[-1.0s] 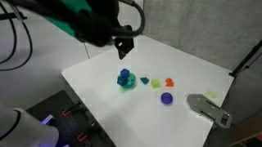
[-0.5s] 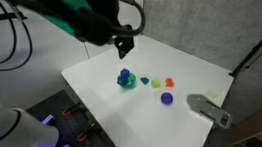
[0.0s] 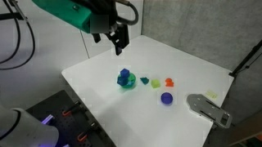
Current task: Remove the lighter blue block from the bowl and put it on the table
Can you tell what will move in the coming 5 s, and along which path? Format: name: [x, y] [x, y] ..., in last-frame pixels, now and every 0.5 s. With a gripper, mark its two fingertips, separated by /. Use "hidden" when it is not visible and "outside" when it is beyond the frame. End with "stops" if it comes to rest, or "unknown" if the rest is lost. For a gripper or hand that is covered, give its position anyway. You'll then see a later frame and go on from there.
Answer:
lighter blue block: [125, 73] [125, 73] [125, 73] [125, 73] [125, 73] [125, 73] [125, 73] [125, 73] [126, 72] [133, 77] [141, 81]
gripper: [118, 55]/[99, 43] [114, 50]/[99, 43] [116, 54]/[103, 49] [118, 56]/[108, 52] [122, 60]/[113, 55] [125, 65]/[117, 60] [128, 69]/[120, 65] [129, 73]/[121, 69] [128, 73]/[124, 71] [134, 69]/[130, 67] [144, 75]/[139, 73]

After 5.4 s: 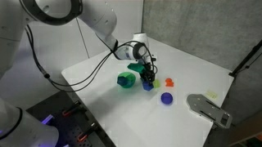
lighter blue block: [148, 85] [151, 98] [154, 107] [156, 110] stops
gripper: [151, 85]/[146, 83] [157, 100]/[152, 98] [156, 106]/[151, 104] [155, 102]/[146, 101] [148, 93]/[140, 91] [144, 77]/[136, 75] [137, 67]/[129, 64] [132, 58]/[123, 54] [125, 45]/[116, 40] [114, 43]/[103, 37] [109, 50]/[98, 43]

